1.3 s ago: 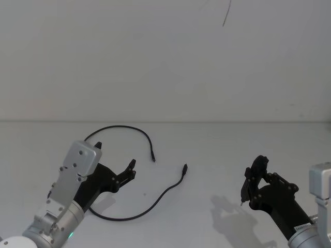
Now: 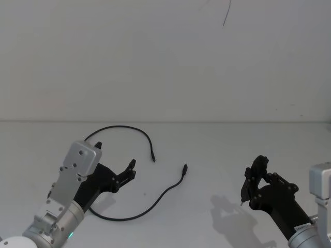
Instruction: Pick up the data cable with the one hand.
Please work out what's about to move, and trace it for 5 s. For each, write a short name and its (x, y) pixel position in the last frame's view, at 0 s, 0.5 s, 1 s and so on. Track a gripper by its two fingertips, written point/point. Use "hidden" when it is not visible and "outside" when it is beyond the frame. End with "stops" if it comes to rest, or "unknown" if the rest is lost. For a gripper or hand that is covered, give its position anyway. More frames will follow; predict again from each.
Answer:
black data cable: (134, 173) (134, 173) (134, 173) (134, 173) (134, 173) (134, 173) (134, 173) (134, 173) (134, 173) (130, 172) (126, 170)
left gripper: (100, 143)/(134, 160) (100, 143)/(134, 160) (112, 150)/(145, 168) (124, 158)/(155, 177) (134, 160)/(162, 180) (143, 160)/(168, 182) (153, 161)/(174, 184) (155, 167)/(175, 189) (152, 171)/(172, 190) (156, 177)/(166, 187) (157, 181)/(160, 183)

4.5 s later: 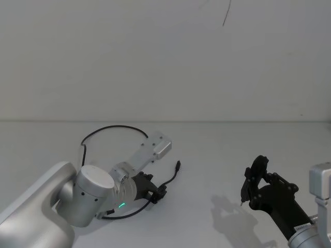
black data cable: (130, 172) (126, 170) (124, 168) (122, 166) (121, 167) (120, 167) (120, 168) stops
black electric screwdriver: (254, 178) (254, 178) (250, 175) (246, 171) (244, 164) (241, 156) (232, 158) (223, 160) (219, 157) (216, 155) (213, 156)
left gripper: (156, 177)/(166, 187) (157, 181)/(160, 183) (154, 177)/(156, 180) (150, 176)/(152, 178) (141, 183)/(143, 186) (133, 190)/(134, 194) (129, 194)/(131, 199) (126, 199)/(127, 204) (125, 201)/(125, 206) stops
right gripper: (248, 169)/(261, 171) (248, 169)/(261, 171) (245, 167)/(257, 169) (242, 163)/(253, 166) (240, 155)/(251, 158) (238, 147)/(249, 150) (229, 149)/(240, 152) (219, 151)/(230, 153) (215, 149)/(226, 151) (212, 146)/(223, 148) (210, 147)/(220, 149)

